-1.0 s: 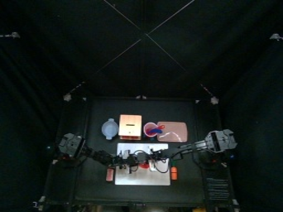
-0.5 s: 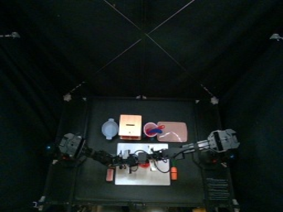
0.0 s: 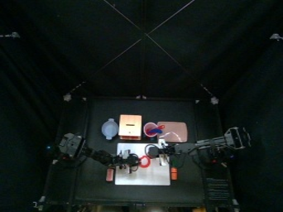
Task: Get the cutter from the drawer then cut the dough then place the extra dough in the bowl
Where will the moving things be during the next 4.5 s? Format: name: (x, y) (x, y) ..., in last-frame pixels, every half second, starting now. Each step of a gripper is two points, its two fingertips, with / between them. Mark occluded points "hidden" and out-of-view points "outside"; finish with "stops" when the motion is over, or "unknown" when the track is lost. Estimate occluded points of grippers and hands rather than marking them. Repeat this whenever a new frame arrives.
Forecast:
red dough ring: (144, 162) (144, 160) (144, 159) (144, 159) (144, 159) (145, 159) (140, 149) (128, 132) (112, 123) (110, 127)
left gripper: (141, 162)/(141, 161) (141, 159)/(141, 156) (141, 158)/(142, 155) (140, 159)/(141, 155) (140, 161)/(141, 155) (141, 160)/(141, 156) (140, 149)/(140, 147) (129, 129)/(129, 127) (114, 120)/(114, 117) (111, 124)/(111, 121)
right gripper: (156, 154)/(156, 159) (162, 156)/(162, 161) stops

